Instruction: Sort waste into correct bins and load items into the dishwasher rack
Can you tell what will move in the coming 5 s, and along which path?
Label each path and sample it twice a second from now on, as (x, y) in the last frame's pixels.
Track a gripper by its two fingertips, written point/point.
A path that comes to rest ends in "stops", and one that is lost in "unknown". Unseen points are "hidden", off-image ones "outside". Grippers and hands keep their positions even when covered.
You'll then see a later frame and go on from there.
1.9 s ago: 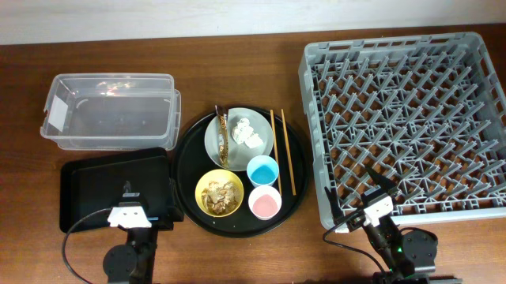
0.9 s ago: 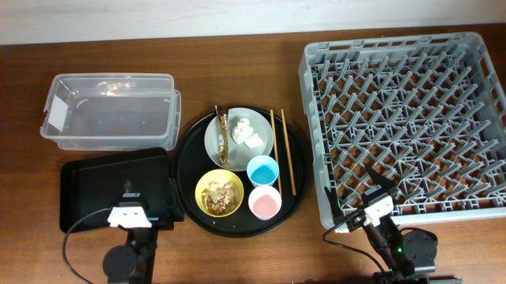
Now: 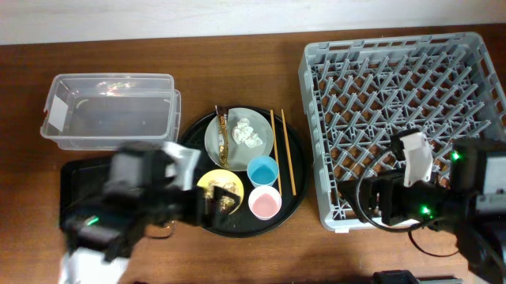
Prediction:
pink cup: (265, 203) (267, 188) (269, 174) (351, 167) (384, 164) (369, 174) (369, 174) hidden hidden (369, 174) (369, 174)
blue cup: (263, 171) hidden hidden (263, 173) (263, 173) (263, 173) (268, 174) (300, 161) (375, 164) (429, 168) (407, 174)
robot's left gripper: (206, 193)/(239, 201) (254, 209)/(254, 209) (264, 161)/(264, 161) (260, 153)/(266, 169) (246, 159)/(268, 166) (231, 168)/(262, 178) (258, 173)/(258, 173) (291, 151)/(291, 151) (283, 138)/(289, 155) (260, 150)/(281, 162) (232, 181)/(263, 189)
robot's right gripper: (339, 186)/(376, 177) (337, 193)/(373, 189) (288, 193)/(292, 160) (320, 180)/(333, 168) (375, 166)/(398, 174) (365, 161)/(406, 169) (354, 192)/(392, 188) (306, 193)/(313, 164) (341, 160)/(355, 154) (419, 160)/(438, 174) (394, 157)/(426, 175)

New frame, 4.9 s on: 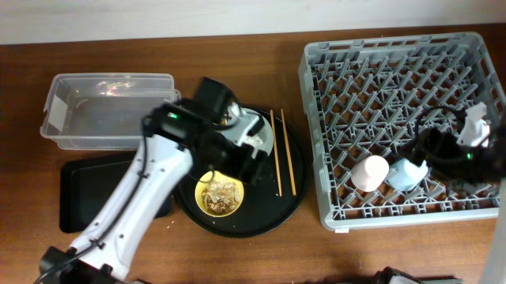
yellow bowl: (219, 192) (219, 192) (200, 189) (159, 180) (144, 173) (146, 170) (168, 177) (197, 190) (215, 198) stops
food scraps: (220, 197) hidden (199, 195) (149, 195) (131, 197) (134, 197) (134, 193) stops
gold-brown wrapper: (222, 136) (222, 136) (222, 136) (222, 136) (222, 136) (222, 136) (222, 136) (222, 136) (213, 128) (186, 116) (153, 119)
robot's left gripper: (240, 169)/(271, 178) (240, 200)/(250, 201) (226, 193)/(226, 193) (157, 171)/(157, 171) (140, 162)/(140, 162) (142, 160)/(142, 160) (165, 173)/(165, 173) (213, 193)/(244, 198) (219, 147)/(229, 148) (146, 104)/(151, 103) (231, 133)/(255, 140)
robot's right gripper: (399, 151)/(429, 171) (364, 172)/(396, 181) stops

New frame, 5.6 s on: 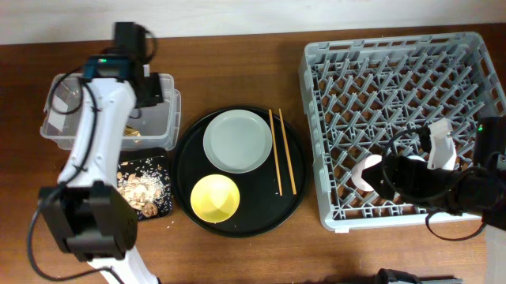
yellow bowl: (215, 198) (215, 198) (215, 198) (215, 198) (215, 198) (215, 198) hidden hidden (376, 102) (366, 122) (357, 137)
robot's left gripper: (151, 98)/(155, 98) (118, 126)/(159, 124) (59, 197)/(129, 200) (159, 173)/(201, 189) (170, 179)/(209, 197) stops
robot's right gripper: (363, 175)/(395, 184) (369, 176)/(409, 187) (367, 167)/(405, 179) (361, 158)/(396, 175) (359, 157)/(394, 175) (235, 192)/(268, 180) (240, 203)/(241, 203) (404, 114)/(404, 114) (397, 114)/(397, 114) (350, 128)/(370, 127) (245, 163)/(268, 160)

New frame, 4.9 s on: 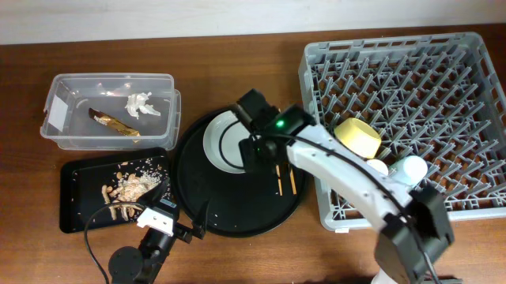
grey plate: (238, 141) (237, 147) (315, 127) (412, 98) (399, 119) (404, 125) stops
wooden chopstick: (275, 152) (273, 154) (269, 158) (269, 158) (269, 158) (270, 163) (308, 144) (329, 138) stops
wooden chopstick: (288, 151) (288, 151) (288, 151) (288, 151) (288, 151) (289, 154) (290, 156) (290, 156) (288, 160) (333, 128) (330, 135)
robot's right gripper: (248, 159)/(273, 153) (258, 172)/(261, 173) (360, 118)/(360, 118) (445, 104)/(445, 104) (327, 127)/(345, 124) (266, 168)/(274, 166) (320, 117)/(320, 117) (277, 150)/(299, 145) (290, 170)/(290, 169) (328, 128)/(338, 127) (335, 172)/(383, 151)

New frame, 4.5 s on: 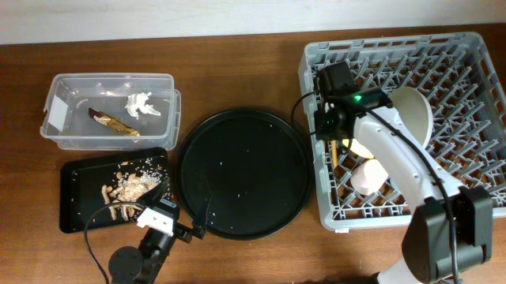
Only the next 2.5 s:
wooden chopstick: (333, 128) (330, 135) (328, 140) stops
robot's right gripper: (328, 128)/(338, 127) (335, 172)/(383, 151) (363, 176)/(408, 175) (348, 171)/(387, 169) stops

